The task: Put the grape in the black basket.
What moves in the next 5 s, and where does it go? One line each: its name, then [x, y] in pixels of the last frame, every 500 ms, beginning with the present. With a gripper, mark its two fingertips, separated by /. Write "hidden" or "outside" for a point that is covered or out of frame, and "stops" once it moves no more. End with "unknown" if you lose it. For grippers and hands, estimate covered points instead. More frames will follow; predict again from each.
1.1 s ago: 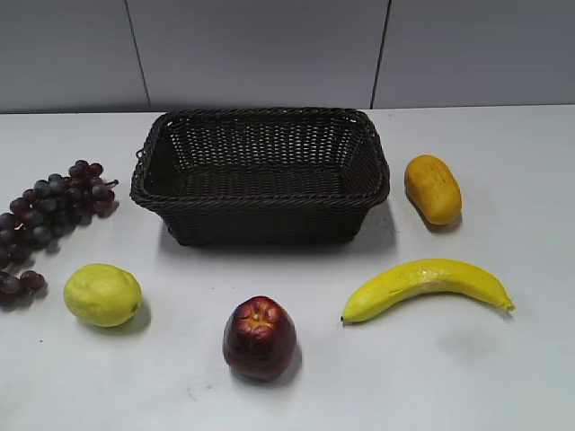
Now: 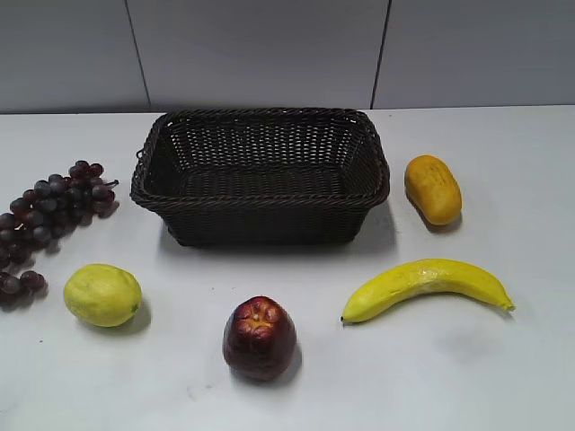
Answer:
dark purple grape bunch: [48, 217] [48, 217] [48, 217] [48, 217] [48, 217] [49, 219] [51, 224] [47, 151] [43, 71] [128, 67] [247, 106]
robot's left gripper: outside outside outside outside [2, 191]/[51, 202] [29, 213]/[74, 222] [43, 218]/[64, 222] [38, 214]/[57, 218] [20, 28]/[40, 30] outside [244, 94]/[261, 102]

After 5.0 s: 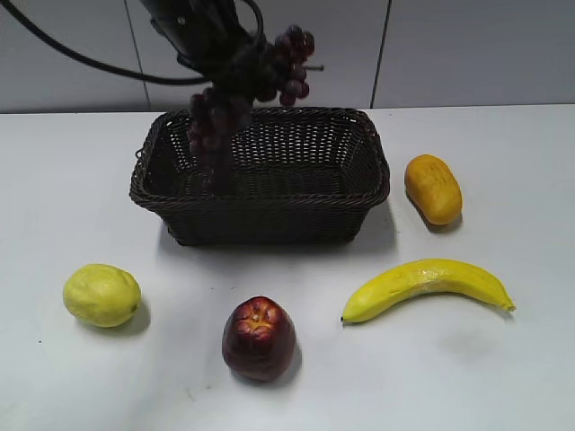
dark purple grape bunch: [244, 97] [250, 133] [250, 154] [251, 175] stops
robot's left gripper: [241, 81]/[258, 89] [261, 158]/[275, 167] [232, 90]/[268, 116] outside outside outside outside stops

